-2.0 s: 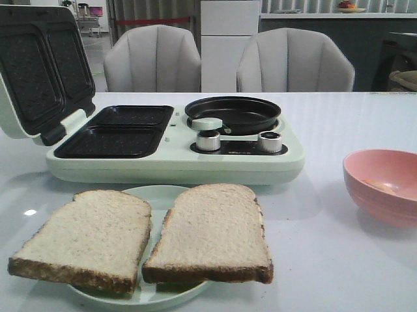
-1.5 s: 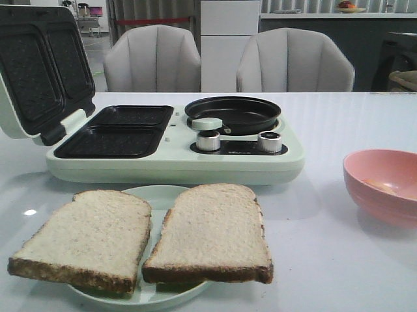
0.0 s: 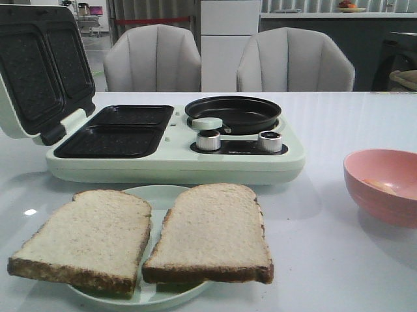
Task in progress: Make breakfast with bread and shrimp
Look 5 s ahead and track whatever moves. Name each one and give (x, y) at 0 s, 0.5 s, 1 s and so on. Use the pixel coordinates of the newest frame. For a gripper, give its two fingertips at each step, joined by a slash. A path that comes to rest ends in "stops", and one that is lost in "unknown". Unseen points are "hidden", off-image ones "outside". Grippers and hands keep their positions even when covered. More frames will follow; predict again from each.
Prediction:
bread slice: (85, 239) (85, 239) (85, 239) (85, 239) (88, 236) (81, 222) (96, 124) (128, 7) (142, 45) (137, 84) (137, 95)
robot's left gripper: outside outside outside (39, 215)/(25, 292) (66, 202)/(55, 268) (62, 218)/(59, 237) (29, 107)/(32, 125) outside outside/(114, 5) (115, 57)/(118, 65) (122, 84)/(125, 93)

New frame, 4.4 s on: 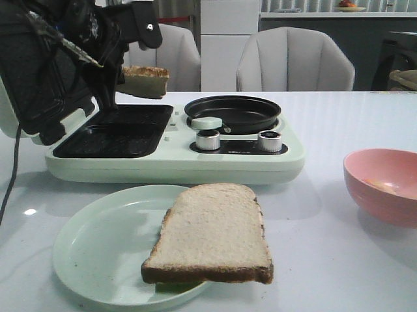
bread slice: (137, 82) (137, 93) (136, 103) (136, 110) stops
robot's left gripper: (117, 46)/(120, 55) (120, 81)/(123, 89) (116, 73)/(124, 101) (116, 13)/(129, 49) (70, 35)/(96, 64) outside outside stops
robot's right gripper: outside outside outside outside outside outside outside outside outside (297, 198)/(359, 229) (235, 219)/(283, 252)

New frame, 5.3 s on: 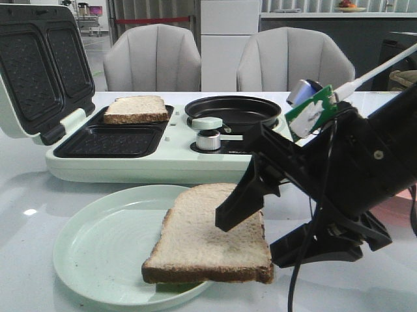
bread slice: (210, 235) (205, 238) (198, 198) (145, 144) (100, 106) (99, 138) stops
robot's right gripper: (223, 217)/(267, 251) (225, 224)/(243, 238) (217, 179)/(235, 194) (154, 66)/(170, 83) (119, 89)/(134, 102) (119, 83)/(144, 103) outside outside outside stops

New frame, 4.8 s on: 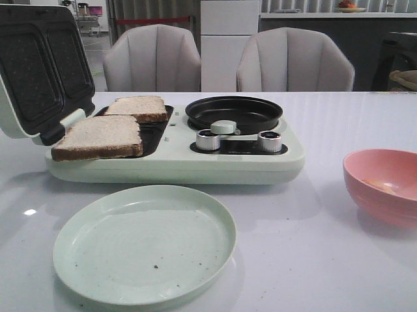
mint green sandwich maker lid: (40, 70) (40, 70) (40, 70) (41, 70) (52, 71) (98, 84) (111, 109) (113, 112) stops

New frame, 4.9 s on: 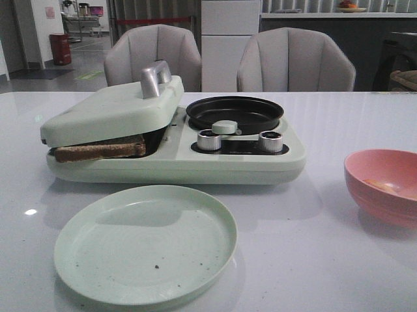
pink bowl: (387, 187) (387, 187) (387, 187) (387, 187) (371, 152) (332, 66) (283, 16) (255, 9) (251, 57) (246, 20) (248, 31)
shrimp: (380, 187) (380, 187) (380, 187) (380, 187) (360, 156) (312, 80) (271, 30) (259, 25) (259, 86) (249, 47) (241, 98)
robot's right gripper: outside outside outside outside outside (396, 72)/(410, 70) outside outside (265, 23)/(270, 11) outside (249, 6)/outside

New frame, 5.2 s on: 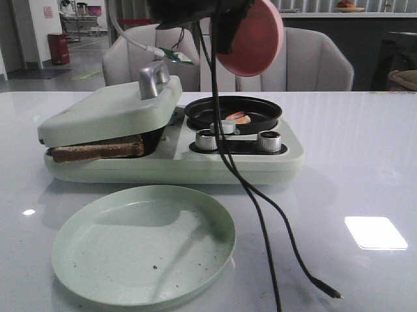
pink bowl: (248, 36) (292, 19) (394, 132) (390, 178) (389, 183) stops
robot's right gripper: outside outside outside outside outside (395, 111)/outside outside stops

